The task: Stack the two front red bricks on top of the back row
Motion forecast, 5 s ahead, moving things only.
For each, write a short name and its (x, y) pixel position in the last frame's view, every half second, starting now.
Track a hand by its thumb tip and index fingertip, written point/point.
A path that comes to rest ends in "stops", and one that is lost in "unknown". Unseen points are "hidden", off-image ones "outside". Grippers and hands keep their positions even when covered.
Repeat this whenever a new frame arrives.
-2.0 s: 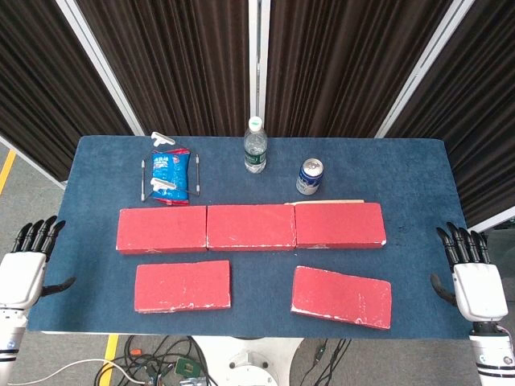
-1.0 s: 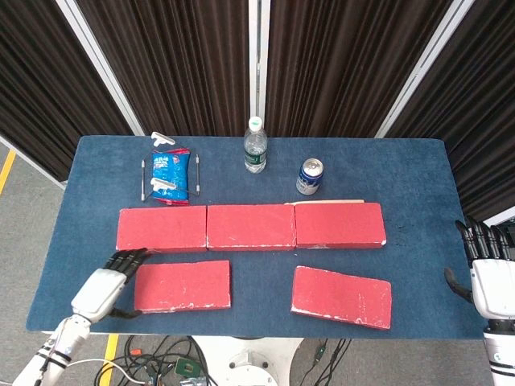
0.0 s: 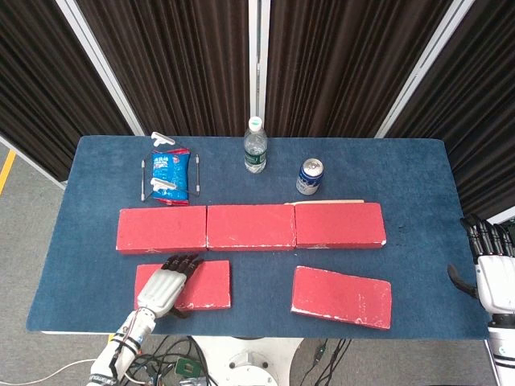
red brick: (183, 286) (183, 286) (183, 288) (183, 289) (172, 248) (196, 227) (200, 223) (204, 223) stops
left robot hand: (188, 316)/(203, 260) (187, 314)/(201, 259) (192, 314)/(200, 259) (190, 315)/(202, 259) (180, 276)/(188, 216) (203, 252)/(215, 196) (207, 248)/(220, 196) (210, 247)/(223, 196) stops
right robot hand: (450, 265)/(460, 218) (450, 265)/(461, 219) (450, 265)/(462, 218) (451, 265)/(464, 218) (454, 261)/(469, 216) (453, 263)/(466, 216) (456, 262)/(471, 216) (458, 263)/(472, 217) (458, 264)/(472, 218) (454, 264)/(465, 218) (449, 264)/(458, 219)

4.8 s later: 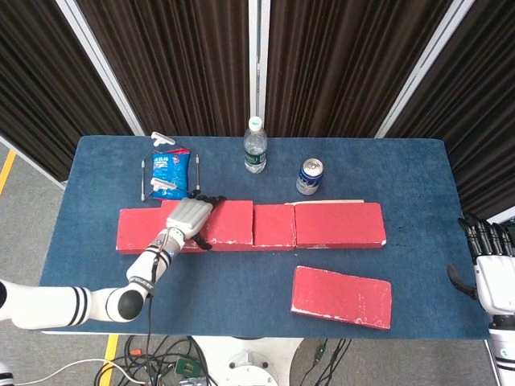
left robot hand: (212, 248)/(226, 198) (212, 247)/(226, 197) (212, 247)/(226, 198) (211, 247)/(226, 197) (212, 247)/(227, 197) (211, 248)/(227, 198) (211, 247)/(226, 197) (211, 247)/(225, 196) (211, 248)/(224, 197) (210, 249)/(226, 198) (198, 252)/(216, 199)

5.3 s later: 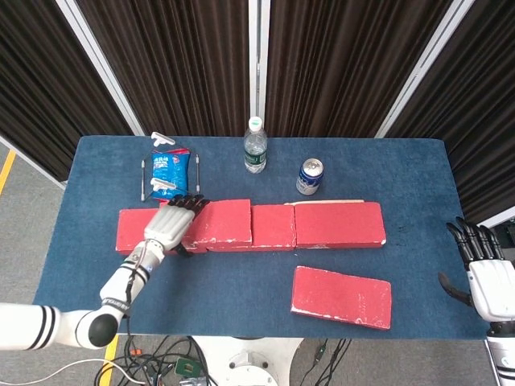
red brick: (341, 298) (341, 298) (341, 298) (341, 298) (342, 296) (342, 294) (341, 293) (341, 285) (336, 244) (321, 215) (308, 219)
left robot hand: (192, 254)/(210, 200) (146, 263)/(158, 203) (101, 272)/(101, 211) (91, 273)/(89, 212) (89, 276)/(87, 215) stops
right robot hand: (440, 273)/(447, 223) (397, 306)/(389, 246) (361, 330)/(334, 273) (343, 325)/(324, 272) (343, 323)/(332, 267) (345, 321)/(334, 266) (345, 319)/(333, 264) (347, 312)/(333, 255) (342, 270)/(323, 213) (329, 239)/(308, 187) (315, 243)/(295, 192)

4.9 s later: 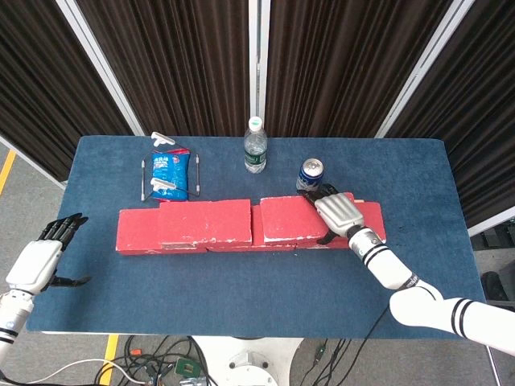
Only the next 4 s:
red brick: (310, 219) (303, 220) (300, 221) stops
left robot hand: (90, 277)/(88, 217) (90, 278)/(88, 219) (89, 280)/(88, 220) (89, 282)/(87, 222) (89, 282)/(86, 223) (88, 282)/(85, 223) (88, 281)/(84, 223) (88, 281)/(85, 222) (84, 280)/(77, 220)
right robot hand: (317, 242)/(297, 191) (310, 244)/(291, 193) (307, 244)/(289, 193) (306, 244)/(288, 194) (304, 245)/(286, 195) (304, 246)/(285, 195) (307, 247)/(288, 195) (318, 244)/(298, 189) (372, 258)/(362, 200)

